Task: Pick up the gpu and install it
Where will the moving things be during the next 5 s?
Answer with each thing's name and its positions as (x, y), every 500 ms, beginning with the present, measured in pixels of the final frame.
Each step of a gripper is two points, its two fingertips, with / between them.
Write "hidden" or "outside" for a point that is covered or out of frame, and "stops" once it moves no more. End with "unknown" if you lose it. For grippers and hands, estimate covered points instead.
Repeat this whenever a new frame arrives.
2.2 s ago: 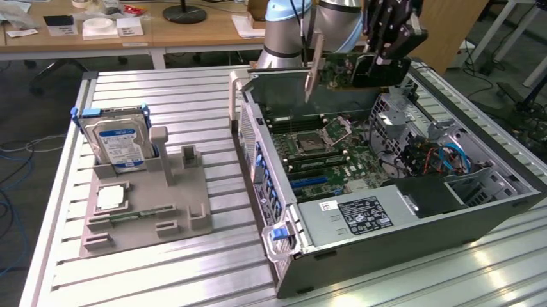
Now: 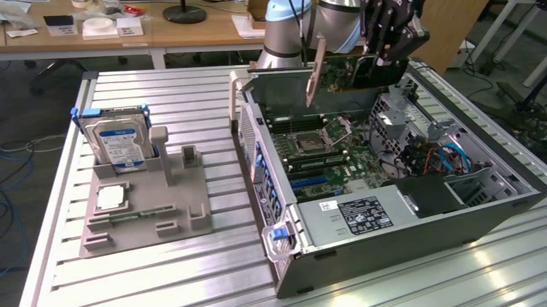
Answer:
graphics card with metal bracket: (357, 72) (356, 73) (356, 75) (355, 77) (354, 79) (353, 80) (353, 82) (352, 83) (352, 85) stops
gripper: (367, 68)/(373, 74) (367, 69)/(372, 76) (366, 71)/(372, 77) (365, 73)/(371, 79) (365, 75)/(370, 81) (364, 77)/(369, 83) (363, 78)/(369, 85) (363, 79)/(368, 85) (363, 81)/(368, 87) stops

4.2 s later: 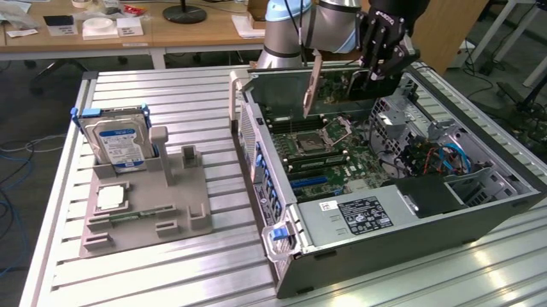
graphics card with metal bracket: (351, 85) (350, 87) (349, 89) (348, 91) (347, 93) (347, 95) (346, 98) (345, 99) (344, 102) stops
gripper: (362, 81)/(368, 87) (362, 83)/(367, 89) (361, 85)/(366, 91) (360, 87)/(365, 93) (359, 89)/(364, 95) (359, 91)/(363, 97) (358, 93)/(363, 100) (357, 96)/(362, 102) (356, 98)/(361, 105) stops

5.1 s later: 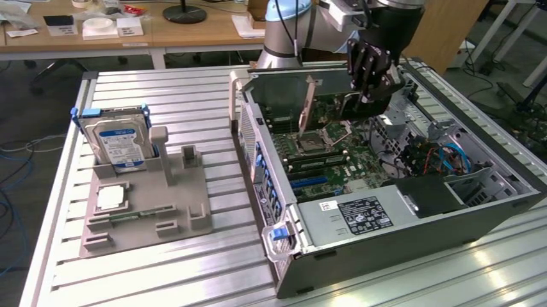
graphics card with metal bracket: (343, 106) (342, 107) (341, 109) (340, 110) (340, 112) (339, 113) (338, 114) (337, 115) (337, 116) stops
gripper: (355, 102)/(359, 109) (354, 104)/(358, 110) (353, 105)/(358, 112) (353, 107)/(357, 113) (352, 108)/(357, 115) (352, 110)/(356, 116) (351, 111)/(355, 117) (349, 112)/(353, 119) (349, 112)/(353, 119) stops

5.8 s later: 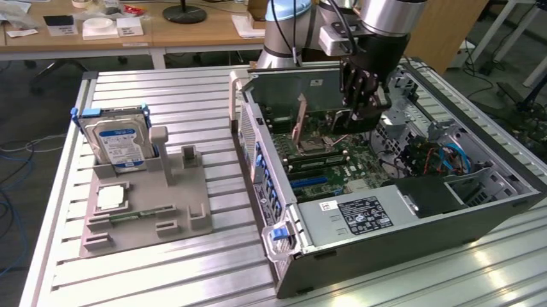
graphics card with metal bracket: (334, 122) (333, 124) (332, 125) (330, 127) (329, 129) (328, 131) (327, 133) (326, 135) (325, 138) stops
gripper: (346, 119)/(350, 125) (346, 120)/(350, 126) (344, 121)/(348, 128) (344, 123)/(347, 129) (342, 124)/(346, 131) (341, 127)/(344, 133) (337, 129)/(341, 136) (337, 132)/(341, 139) (337, 135)/(341, 142) stops

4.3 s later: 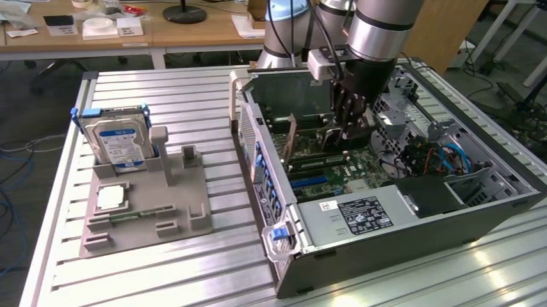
gripper: (337, 137)/(341, 143) (336, 138)/(339, 145) (336, 140)/(340, 147) (335, 142)/(338, 149) (333, 144)/(337, 151) (332, 146)/(335, 153) stops

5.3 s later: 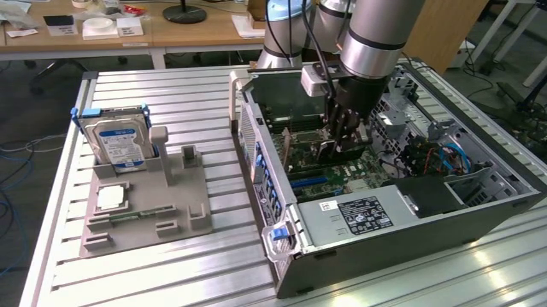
graphics card with metal bracket: (322, 149) (322, 150) (321, 152) (320, 153) (319, 155) (319, 157) (318, 158) (318, 159) (317, 161) stops
gripper: (331, 149)/(335, 156) (331, 149)/(335, 156) (330, 151)/(334, 158) (330, 152)/(333, 159) (329, 154)/(332, 161) (328, 156)/(331, 163) (327, 157)/(331, 164) (326, 158)/(329, 165) (325, 159)/(328, 166) (324, 161)/(327, 168) (322, 163)/(325, 170)

